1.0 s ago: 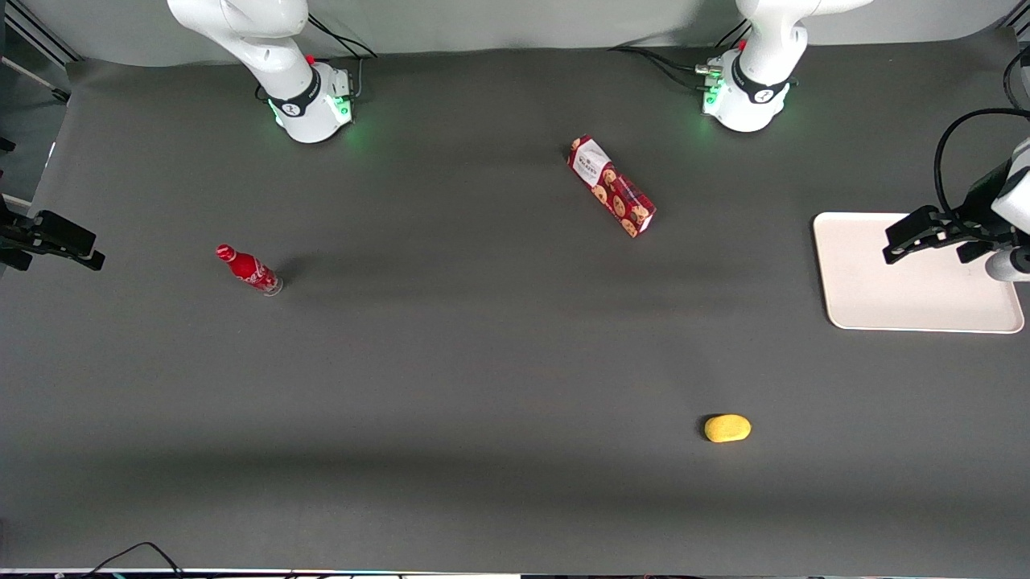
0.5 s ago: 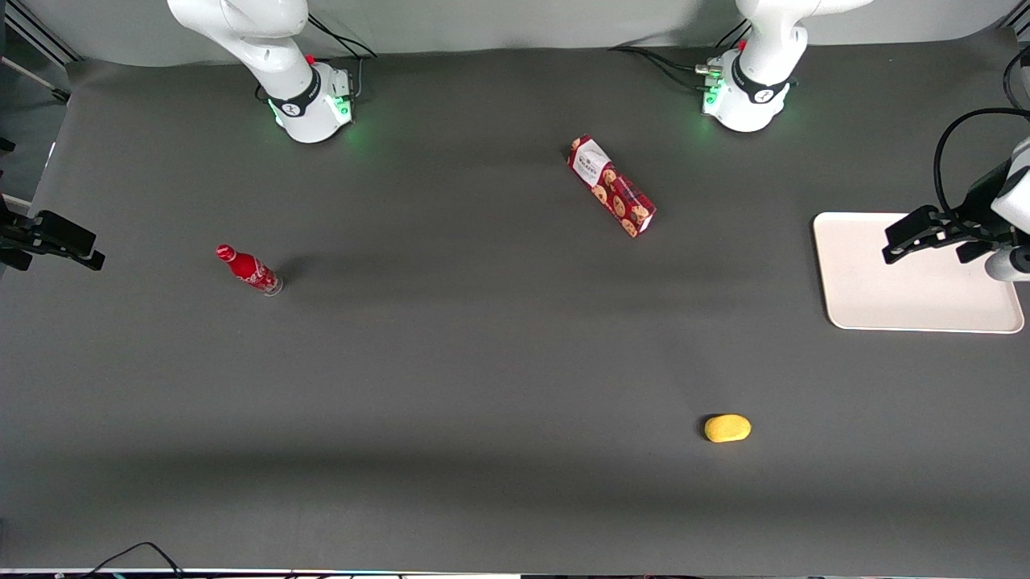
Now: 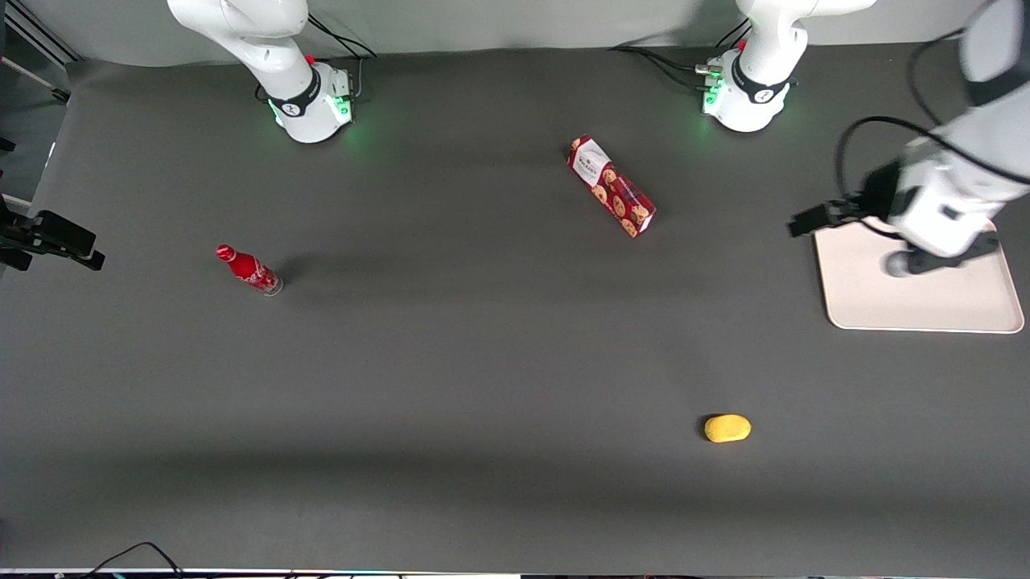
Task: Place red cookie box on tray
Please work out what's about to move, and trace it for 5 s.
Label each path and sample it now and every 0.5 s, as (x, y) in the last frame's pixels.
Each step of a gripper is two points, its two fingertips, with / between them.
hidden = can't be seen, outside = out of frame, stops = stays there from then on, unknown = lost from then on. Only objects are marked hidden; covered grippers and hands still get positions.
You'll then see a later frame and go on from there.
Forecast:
red cookie box: (612, 187) (612, 187) (612, 187) (612, 187) (612, 187) (611, 187) (610, 189) (604, 200) (630, 223) (769, 245) (969, 239)
right gripper: (790, 232)/(795, 219) (671, 209)/(683, 194) (642, 201)/(659, 187) (612, 193)/(634, 179) (590, 190)/(618, 175) (589, 191)/(619, 177) (597, 190)/(616, 180) (593, 199)/(609, 189) (618, 220)/(635, 208) (752, 238)/(768, 222) (947, 228)/(962, 207)

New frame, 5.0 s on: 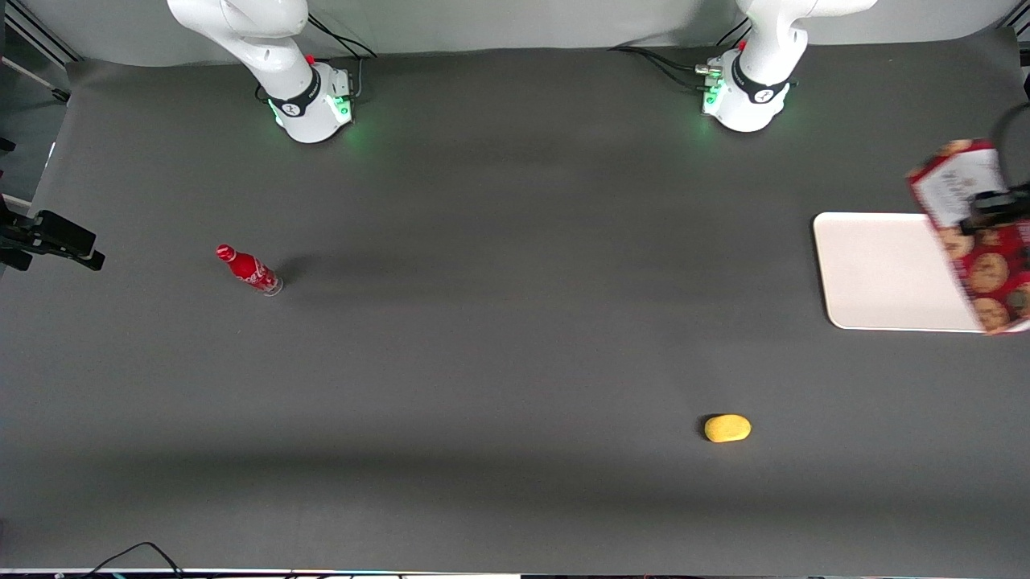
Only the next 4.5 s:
red cookie box: (983, 238) (1000, 251) (1016, 264) (1025, 275) (1011, 277) (1004, 277) stops
right gripper: (961, 227)/(975, 206) outside outside outside (998, 271)/(1007, 257) (991, 270)/(1001, 256) outside outside outside (888, 248)/(892, 225)

